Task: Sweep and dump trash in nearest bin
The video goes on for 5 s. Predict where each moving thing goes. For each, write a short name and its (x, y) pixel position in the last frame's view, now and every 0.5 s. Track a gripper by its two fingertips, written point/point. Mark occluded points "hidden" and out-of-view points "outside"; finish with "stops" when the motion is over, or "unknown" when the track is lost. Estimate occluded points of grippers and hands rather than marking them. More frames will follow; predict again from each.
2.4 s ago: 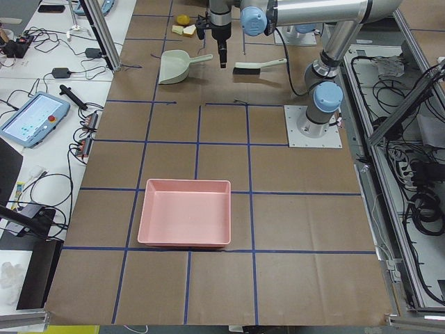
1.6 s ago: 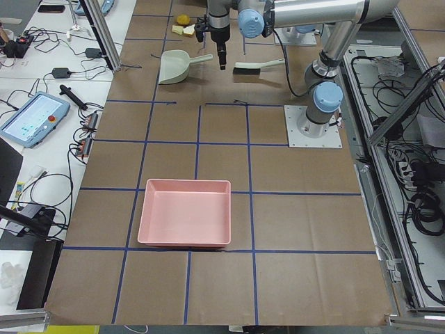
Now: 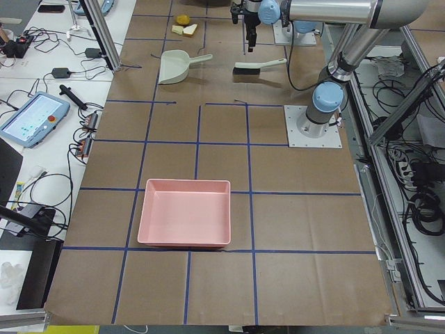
robot's left gripper: (250, 53)/(248, 42) (256, 55)/(254, 44) (258, 57)/(257, 46) (263, 58)/(262, 46) (268, 60)/(267, 50) (269, 63)/(269, 52) (269, 64)/(269, 53) (271, 69)/(271, 57) (273, 70)/(271, 60) stops

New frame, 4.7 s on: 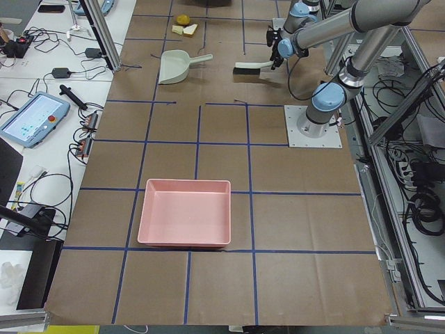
white hand brush with black bristles: (254, 68) (254, 68) (254, 67) (254, 63) (253, 59) (246, 63) (237, 69) (227, 74) (215, 76) (206, 77) (202, 77)
robot's left gripper: (272, 70)/(271, 61) (272, 69)/(271, 62) (271, 68)/(271, 64) (272, 63)/(272, 60) (271, 59)/(271, 56) (265, 60)/(265, 57) (256, 66)/(256, 63) (245, 75)/(246, 71) (229, 76)/(230, 72) (222, 76)/(223, 72) (219, 78)/(219, 74)
robot's right gripper: outside outside outside outside outside outside outside outside outside (206, 3)/outside (200, 13)/(201, 3)

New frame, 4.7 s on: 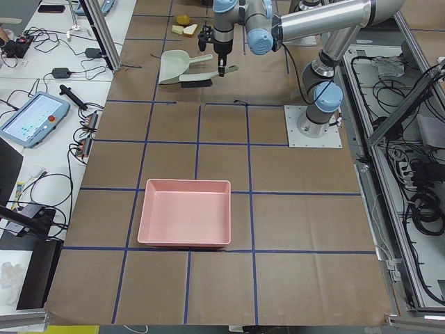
robot's right gripper: (204, 6)/outside (198, 18)/(198, 8) (194, 35)/(194, 24) (196, 47)/(197, 36) (196, 54)/(197, 43) (193, 60)/(195, 49) (195, 66)/(197, 55) (195, 68)/(198, 57) (195, 67)/(197, 57) (195, 65)/(196, 61) (195, 61)/(196, 57)

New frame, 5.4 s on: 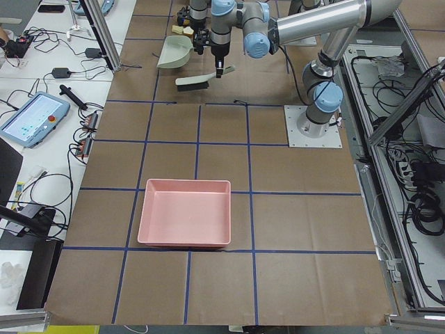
white hand brush with black bristles: (200, 80) (198, 79) (197, 79) (197, 79) (198, 79) (199, 79) (200, 80) (201, 80) (202, 80) (202, 81) (201, 68)
pale green dustpan: (179, 51) (180, 39) (181, 27) (181, 18) (181, 9) (186, 4) (193, 2) (197, 0) (193, 1) (188, 3) (186, 4)
robot's right gripper: (197, 52)/(198, 48) (199, 42)/(200, 38) (199, 27)/(200, 23) (201, 9)/(200, 6) outside outside outside outside outside outside outside

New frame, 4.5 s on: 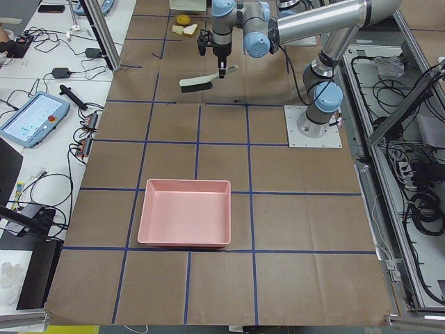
white hand brush with black bristles: (202, 81) (201, 67) (200, 53) (193, 40) (188, 31) (187, 31) (187, 33) (189, 31) (192, 26) (194, 20) (196, 15)
robot's left gripper: (222, 78)/(222, 74) (222, 70)/(222, 67) (217, 53)/(218, 49) (207, 39)/(207, 35) (204, 34)/(205, 31) (202, 33)/(203, 30) (203, 35)/(204, 32) (203, 34)/(204, 31) (208, 30)/(208, 27) (211, 22)/(211, 19) (215, 13)/(215, 9)

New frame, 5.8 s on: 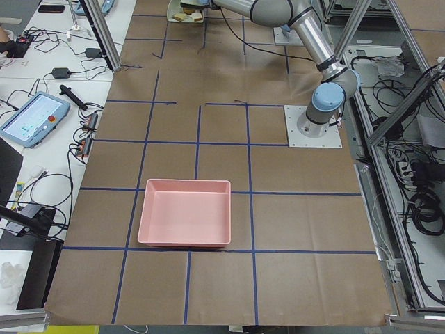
white hand brush with black bristles: (199, 6) (193, 12) (190, 16) (192, 16) (194, 15) (195, 14) (195, 13) (199, 16) (207, 22) (222, 30) (237, 39)
robot's left gripper: (215, 6)/(215, 2) (208, 12)/(208, 9) (206, 21)/(206, 17) (207, 23)/(206, 20) (210, 19)/(209, 16) (211, 13)/(211, 9) (211, 14)/(211, 10) (214, 18)/(214, 14) (222, 22)/(222, 19) (238, 31)/(238, 28) (256, 38)/(256, 35)

